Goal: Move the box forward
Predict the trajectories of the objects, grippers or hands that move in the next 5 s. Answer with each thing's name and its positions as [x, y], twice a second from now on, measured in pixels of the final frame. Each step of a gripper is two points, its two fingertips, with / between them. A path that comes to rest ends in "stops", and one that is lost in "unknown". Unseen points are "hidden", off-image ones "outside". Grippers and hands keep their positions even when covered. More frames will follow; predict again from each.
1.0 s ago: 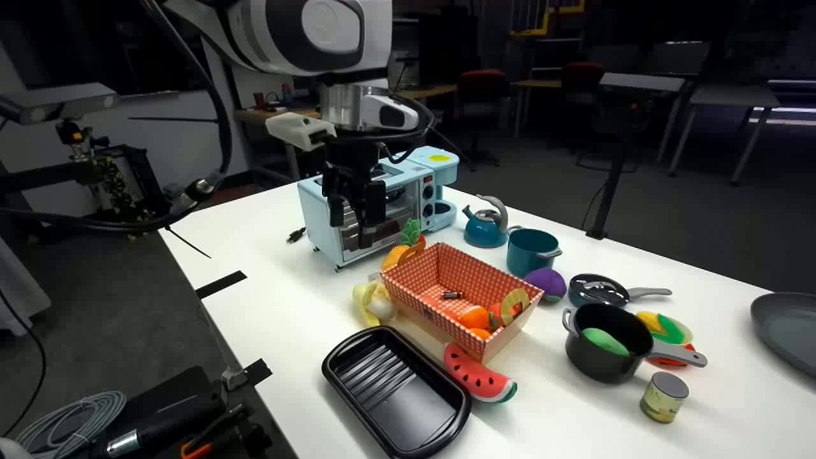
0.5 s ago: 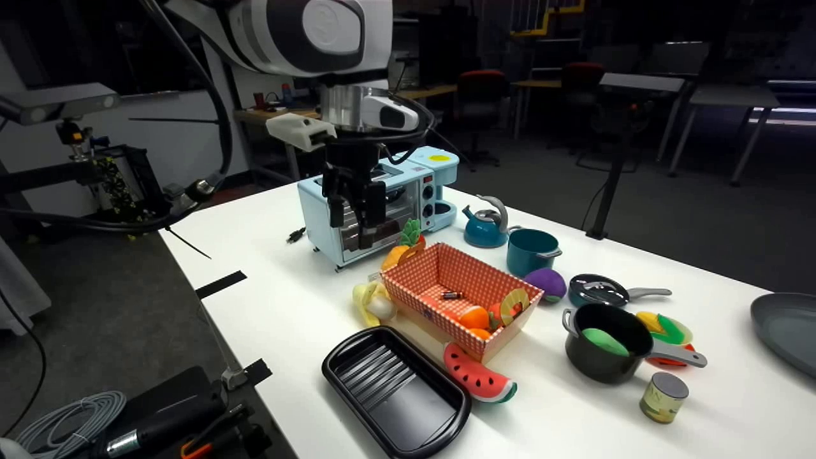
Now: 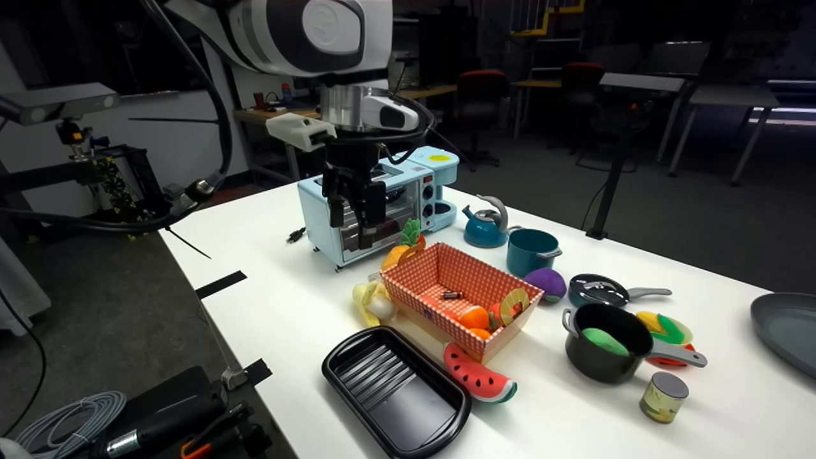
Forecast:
red checkered basket: [460, 301] [460, 301] [460, 301] [461, 301] [464, 304] [468, 304] [472, 304] [475, 303] [466, 303] [469, 292] [485, 282]
black robot gripper: [337, 227]/[366, 247] [345, 230]/[375, 250] [374, 236]/[405, 252] [379, 256]/[411, 266] [401, 271]/[415, 278] [406, 273]/[414, 278] [405, 269]/[412, 274] [404, 265]/[411, 269] [395, 267]/[402, 272] [399, 258]/[405, 263] [417, 248]/[423, 253]

